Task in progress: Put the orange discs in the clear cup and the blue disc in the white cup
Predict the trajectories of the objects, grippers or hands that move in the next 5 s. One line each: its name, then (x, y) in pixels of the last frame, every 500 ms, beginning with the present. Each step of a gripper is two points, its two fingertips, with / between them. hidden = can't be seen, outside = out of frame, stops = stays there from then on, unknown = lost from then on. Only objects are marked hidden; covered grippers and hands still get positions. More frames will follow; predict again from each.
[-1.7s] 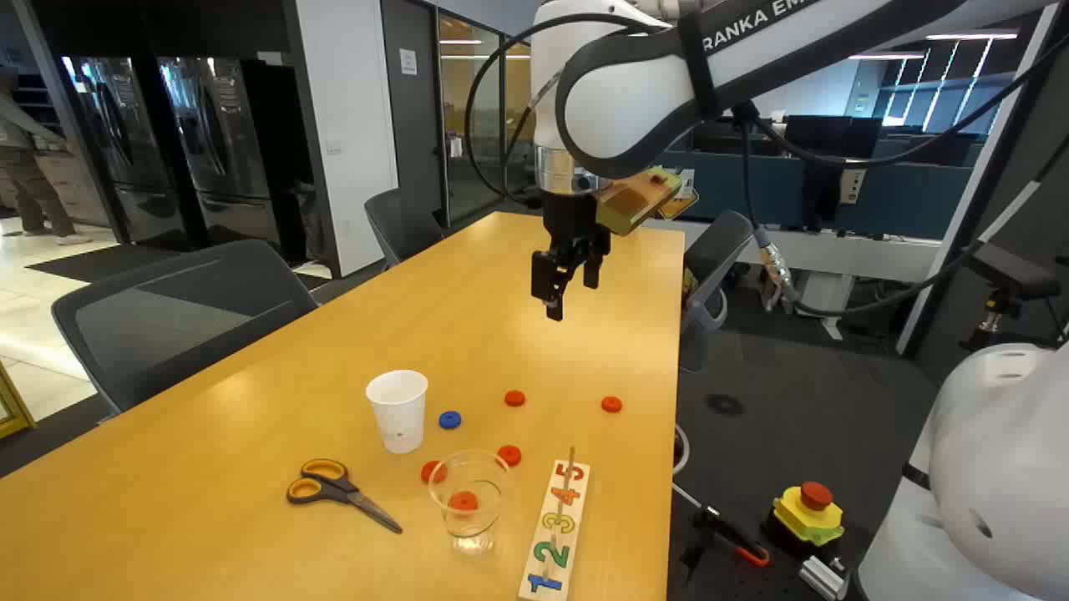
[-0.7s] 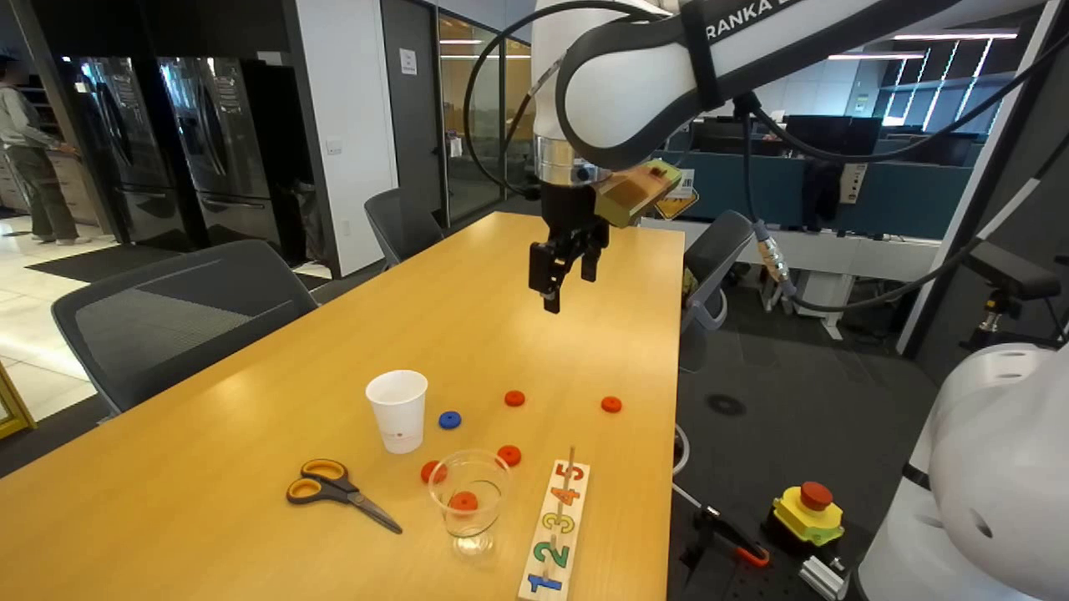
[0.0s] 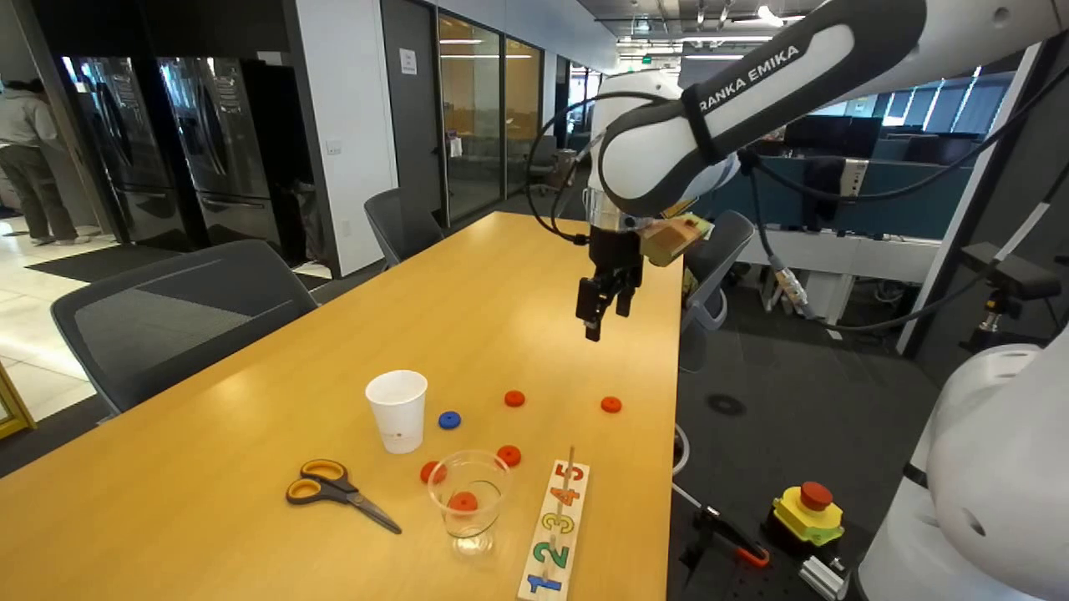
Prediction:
orange disc: (611, 404) (611, 404) (611, 404) (611, 404) (611, 404) (611, 404) (611, 404) (610, 403) (591, 394) (560, 386) (531, 410)
gripper: (622, 314)/(595, 338) (629, 353)/(603, 373) (628, 373)/(603, 394) (637, 385)/(612, 406) (634, 392)/(609, 414) (631, 396)/(603, 416) (627, 395)/(602, 410) (620, 399)/(607, 406) (597, 392)/(585, 399) (564, 379)/(554, 387) (533, 400)/(525, 412)

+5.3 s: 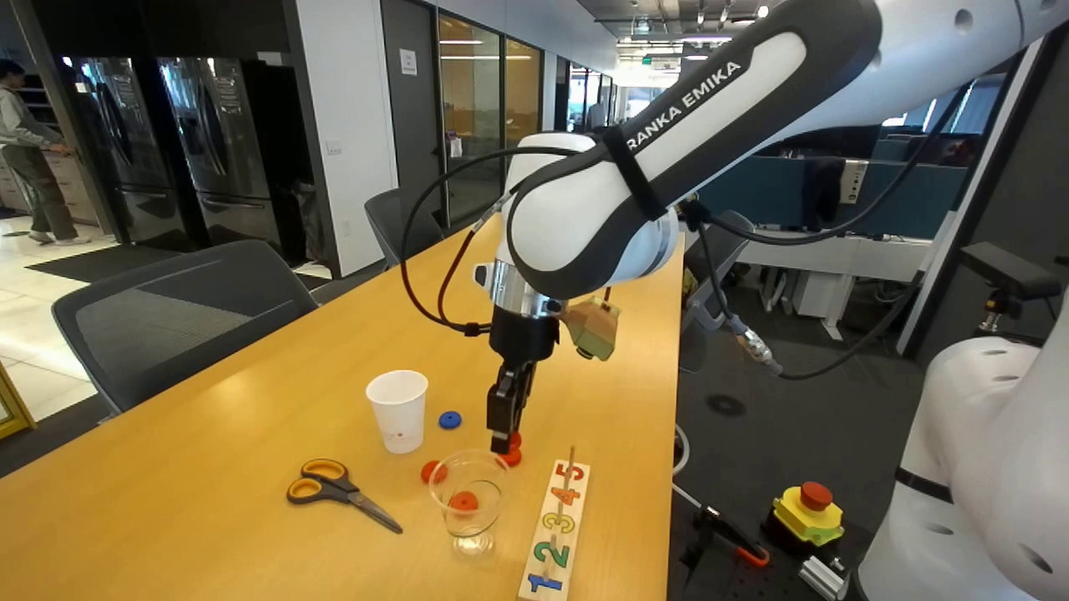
orange disc: (509, 441) (501, 454) (492, 470) (478, 498) (464, 526) (454, 544) stops
gripper: (510, 431)/(502, 448) (498, 449)/(491, 469) (494, 453)/(487, 474) (490, 453)/(483, 474) (488, 429)/(470, 468) (505, 399)/(482, 435) (537, 393)/(515, 425) (532, 417)/(508, 451) (531, 427)/(509, 463) (527, 432)/(505, 469) (521, 439)/(500, 474)

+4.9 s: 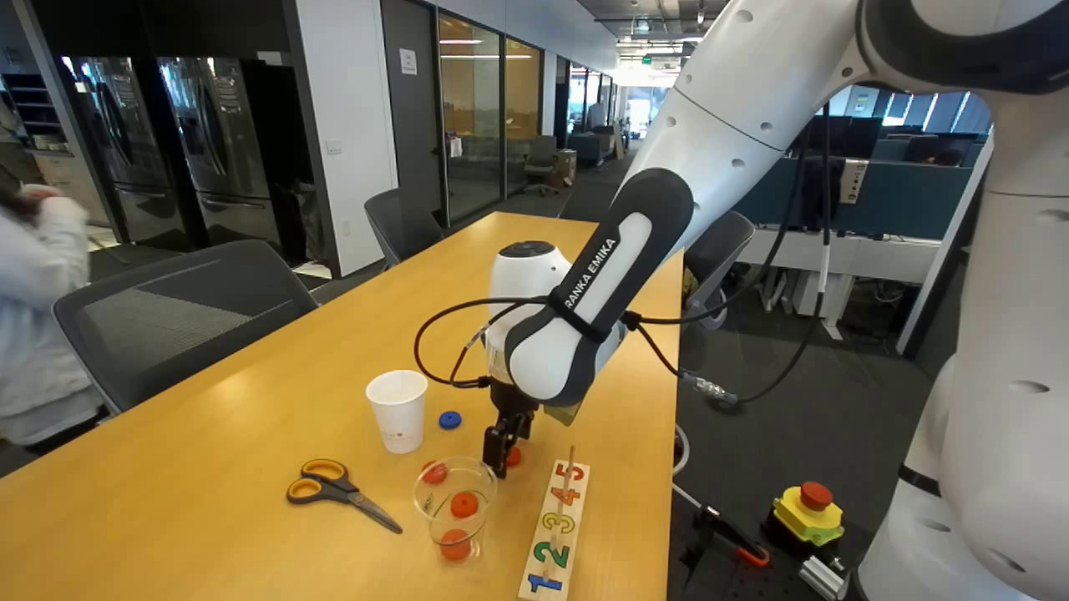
orange disc: (454, 544) (454, 544) (454, 544) (455, 547) (456, 560) (455, 565) (454, 566) (454, 569) stops
orange disc: (509, 456) (508, 456) (498, 432) (474, 409) (459, 456) (458, 467) (459, 495) (456, 558) (453, 566) stops
clear plastic cup: (454, 507) (454, 507) (454, 507) (454, 510) (451, 523) (450, 528) stops
gripper: (522, 437)/(500, 474) (510, 447)/(499, 465) (500, 421)/(488, 437) (477, 392)/(464, 410) (460, 447)/(446, 469) (457, 451)/(444, 475) (457, 483)/(445, 510) (460, 484)/(442, 522) (472, 452)/(431, 499) (471, 428)/(411, 455) (501, 417)/(441, 433)

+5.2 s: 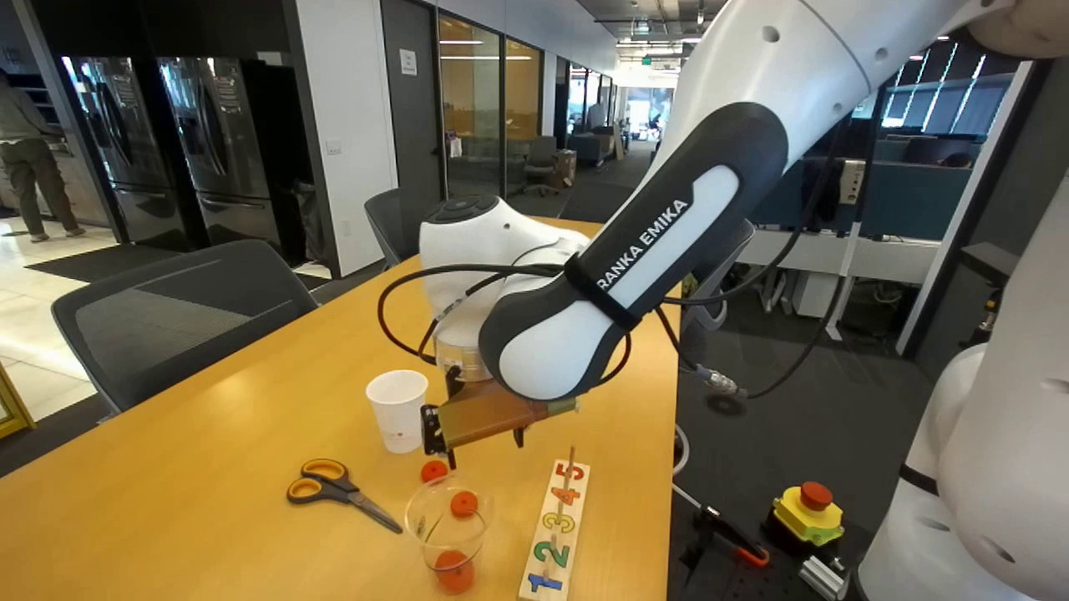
orange disc: (464, 504) (464, 504) (464, 504) (464, 504) (464, 504) (465, 503) (465, 494) (466, 486) (456, 450) (457, 442) (464, 463)
gripper: (515, 441)/(455, 462) (506, 489)/(441, 512) (499, 477)/(435, 492) (499, 486)/(436, 499) (500, 494)/(438, 508) (496, 502)/(434, 517) (483, 505)/(443, 515) (479, 493)/(451, 502) (467, 445)/(441, 454) (469, 431)/(441, 442) (482, 471)/(452, 486)

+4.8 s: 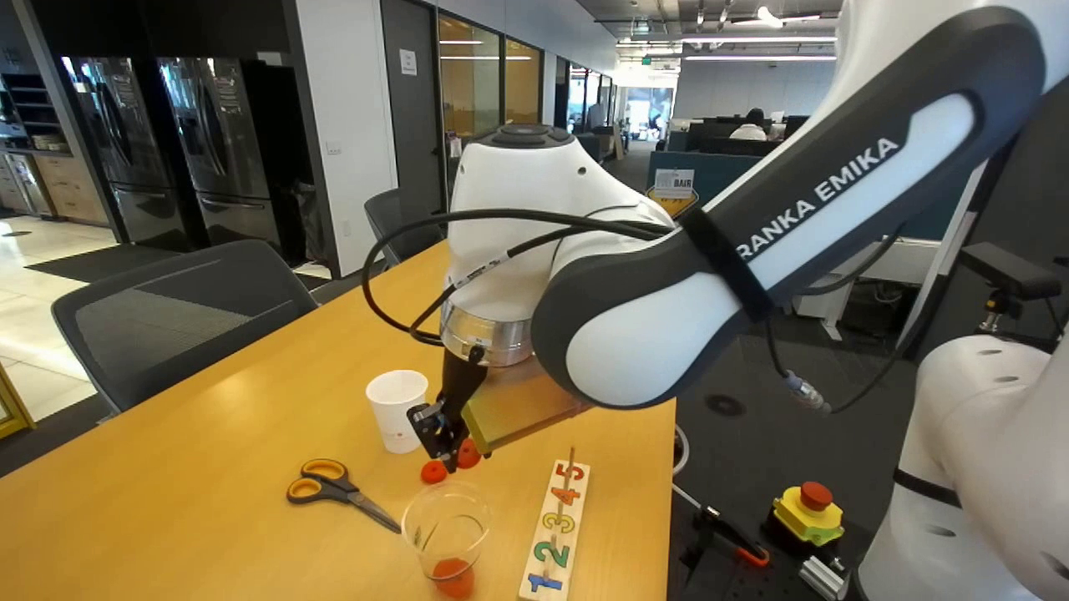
orange disc: (466, 454) (462, 476) (459, 498) (456, 528) (458, 566) stops
gripper: (481, 450)/(451, 463) (482, 494)/(451, 512) (479, 507)/(449, 527) (476, 499)/(433, 526) (486, 452)/(426, 488) (486, 420)/(436, 452) (476, 441)/(431, 474) (462, 458)/(418, 491) (454, 458)/(412, 488) (444, 467)/(424, 481) (444, 454)/(424, 467)

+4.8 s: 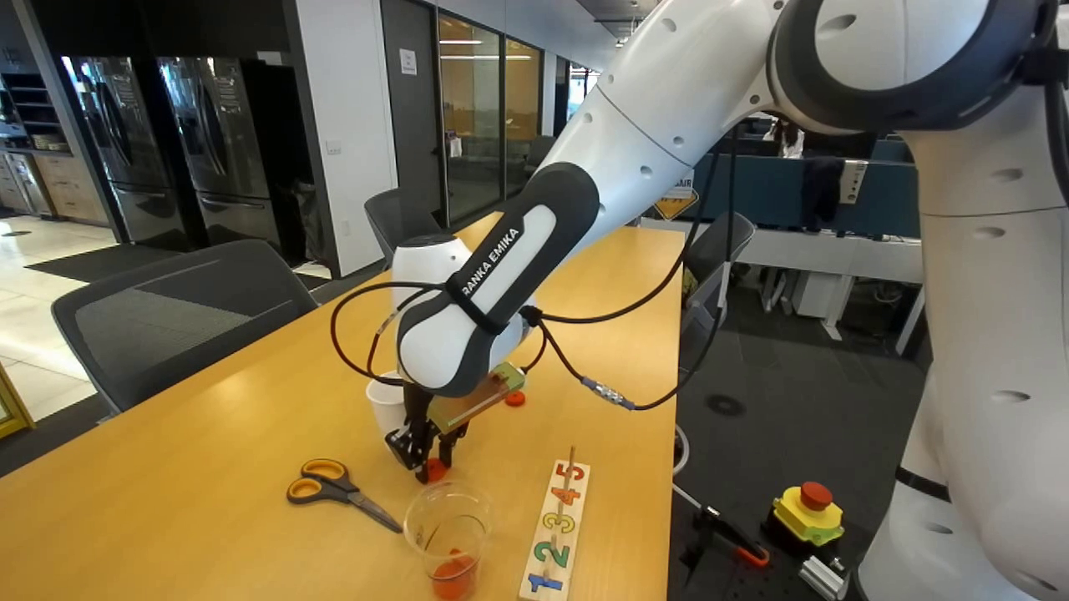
orange disc: (434, 471) (440, 464) (445, 456) (450, 459) (455, 492) (459, 518) (446, 571) stops
gripper: (445, 464)/(424, 478) (448, 434)/(427, 448) (460, 419)/(438, 435) (460, 453)/(437, 472) (463, 481)/(441, 503) (470, 494)/(447, 520) (486, 455)/(437, 498) (513, 388)/(471, 415) (529, 377)/(490, 398) (524, 381)/(487, 399) (532, 379)/(494, 393)

